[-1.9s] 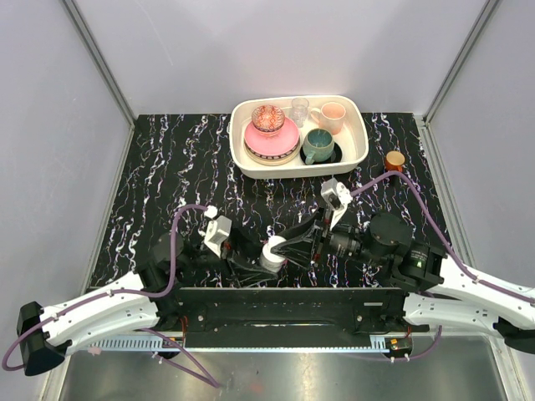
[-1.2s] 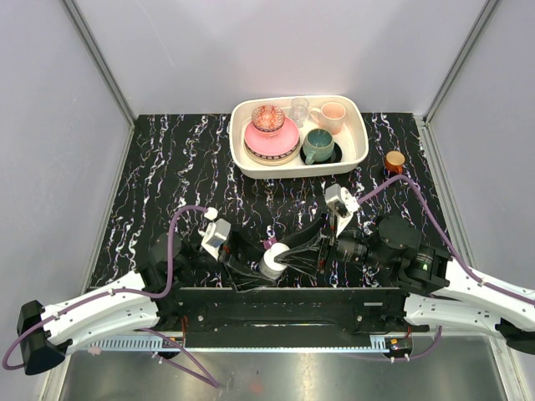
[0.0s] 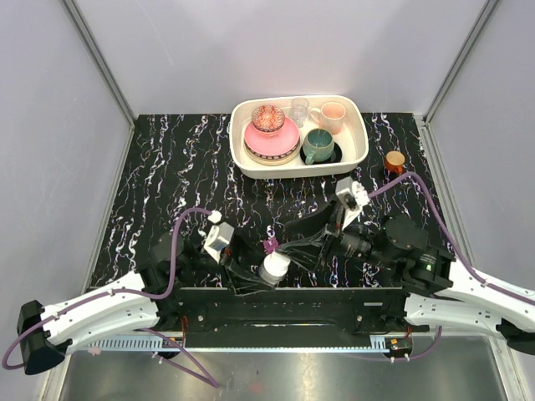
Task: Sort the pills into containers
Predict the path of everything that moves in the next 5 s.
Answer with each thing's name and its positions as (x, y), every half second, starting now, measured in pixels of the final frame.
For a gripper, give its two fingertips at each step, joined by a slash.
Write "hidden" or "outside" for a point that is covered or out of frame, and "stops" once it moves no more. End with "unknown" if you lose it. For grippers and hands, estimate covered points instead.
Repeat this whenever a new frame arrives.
white pill bottle: (273, 270) (272, 239) (270, 236) (269, 235) (269, 235) (270, 243) (271, 260) (271, 267) (272, 270) (270, 256) (267, 253)
white bottle cap: (278, 261) (278, 229) (276, 227) (275, 226) (275, 226) (275, 233) (277, 250) (282, 252) (301, 237) (299, 222) (317, 224)
left gripper: (274, 287)/(271, 260) (277, 256)/(269, 233) (278, 250)/(268, 230) (278, 249)/(268, 228) (278, 249)/(268, 228) (275, 261)/(268, 238) (275, 278)/(268, 252) (273, 285)/(269, 258) (272, 289)/(269, 261) (272, 274)/(266, 250) (267, 267)/(263, 246)
right gripper: (278, 248)/(286, 226) (298, 229)/(281, 202) (279, 237)/(267, 216) (279, 238)/(266, 216) (283, 239)/(268, 217) (270, 234)/(280, 225) (271, 252)/(280, 238) (277, 258)/(284, 240) (295, 245)/(302, 226) (291, 227)/(303, 215) (310, 229)/(320, 219)

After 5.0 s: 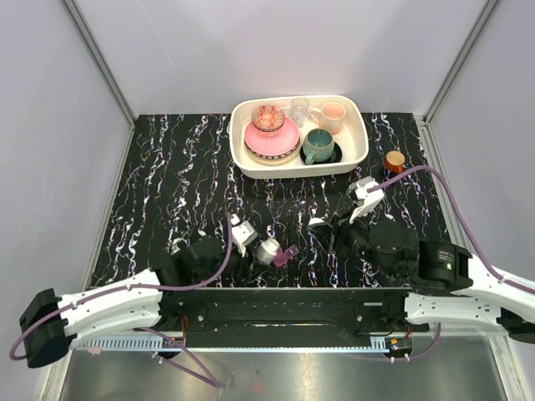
white pill bottle: (267, 252) (266, 257) (267, 258) (268, 259) (268, 260) (268, 261) stops
white bottle cap: (317, 224) (318, 232) (318, 236) (321, 237) (323, 239) (324, 240) (325, 240) (326, 241) stops
left gripper: (267, 267)/(263, 246) (267, 269)/(262, 249) (267, 270)/(262, 251) (267, 271)/(261, 253) (267, 271)/(260, 255) (267, 273)/(259, 257) (266, 275)/(257, 259) stops
right gripper: (310, 229)/(320, 219) (313, 236)/(322, 227) (313, 241)/(321, 231) (316, 241)/(323, 232) (318, 243)/(326, 234) (319, 244)/(327, 235) (320, 245)/(328, 235) (321, 245)/(329, 236) stops

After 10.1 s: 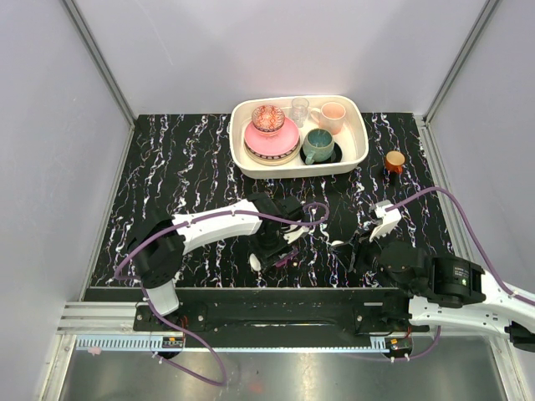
single orange pill: (295, 264) (309, 266) (315, 267) stops

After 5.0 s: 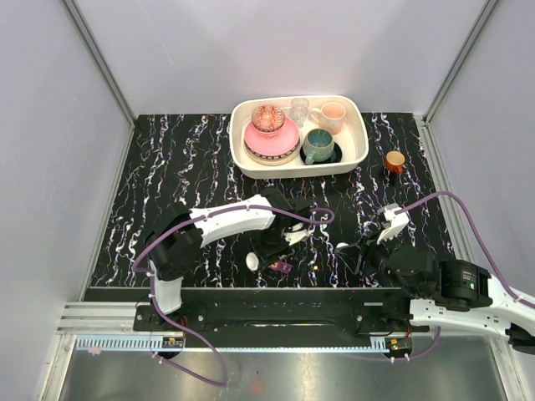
white bottle cap: (343, 246) (343, 246) (340, 247) (327, 249) (314, 254) (307, 252) stops
right gripper: (336, 251)/(345, 241) (336, 251)/(345, 241) (334, 251)/(343, 242) (320, 253)/(329, 245) (307, 257)/(316, 250) (300, 256)/(310, 248) stops

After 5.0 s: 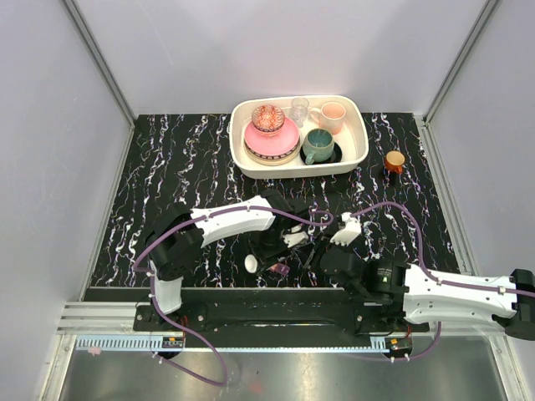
white pill bottle: (262, 258) (262, 258) (262, 257) (261, 248) (257, 216) (243, 173) (277, 215) (299, 252) stops
white bottle cap: (305, 249) (309, 248) (318, 247) (340, 234) (361, 225) (364, 224) (345, 221) (311, 231) (307, 234) (307, 239) (307, 239)
left gripper: (263, 270)/(254, 251) (263, 270)/(254, 251) (262, 269)/(252, 251) (262, 262)/(250, 244) (261, 233)/(249, 214) (258, 187)/(233, 174) (283, 235)/(268, 210) (302, 271)/(293, 241) stops
right gripper: (298, 252)/(308, 245) (302, 250)/(312, 243) (312, 248)/(321, 242) (334, 237)/(344, 230) (354, 228)/(364, 221) (358, 226)/(368, 221) (338, 225)/(350, 217) (305, 235)/(317, 222) (301, 237)/(313, 223) (301, 242)/(311, 227) (301, 242)/(311, 227)

